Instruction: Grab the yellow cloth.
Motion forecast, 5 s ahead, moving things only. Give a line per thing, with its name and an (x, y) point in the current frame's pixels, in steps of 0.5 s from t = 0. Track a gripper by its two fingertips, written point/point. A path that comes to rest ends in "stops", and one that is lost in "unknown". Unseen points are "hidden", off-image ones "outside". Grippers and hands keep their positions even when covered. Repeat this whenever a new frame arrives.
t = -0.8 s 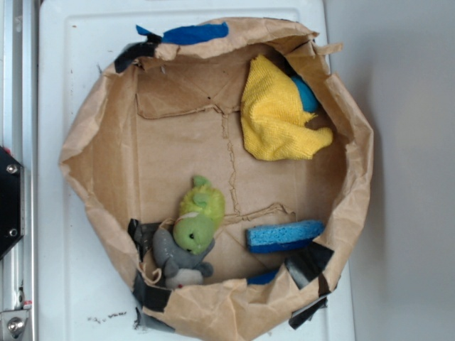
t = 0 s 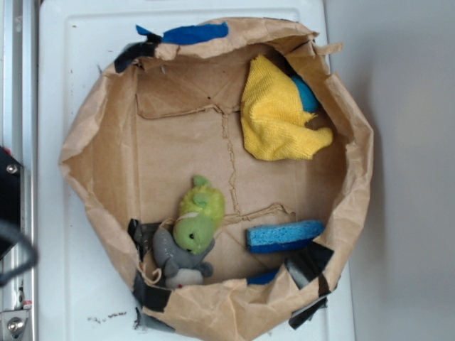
robot's right gripper: outside (31, 83)/(37, 191) (31, 84)/(38, 192) (119, 87)/(138, 183) (198, 86)/(226, 167) (230, 100)/(257, 176) (229, 100)/(257, 176) (230, 100)/(257, 176) (273, 117)/(303, 183) (258, 115)/(285, 184) (226, 94)/(251, 161)

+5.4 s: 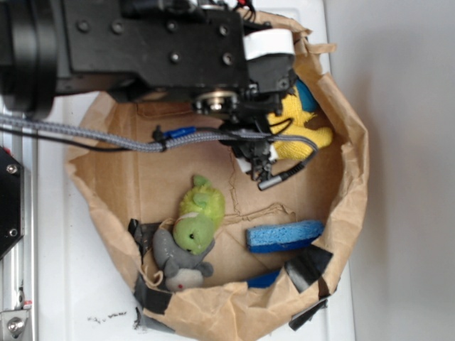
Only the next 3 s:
yellow cloth: (277, 117) (277, 117) (279, 118) (282, 119) (279, 120) (268, 126) (237, 136)
robot's right gripper: (236, 97)/(263, 162) (261, 113)/(286, 176) (272, 111)/(297, 171) (284, 125)/(297, 152) (284, 132)/(292, 148) (274, 135)/(281, 152) (244, 137)/(251, 156)

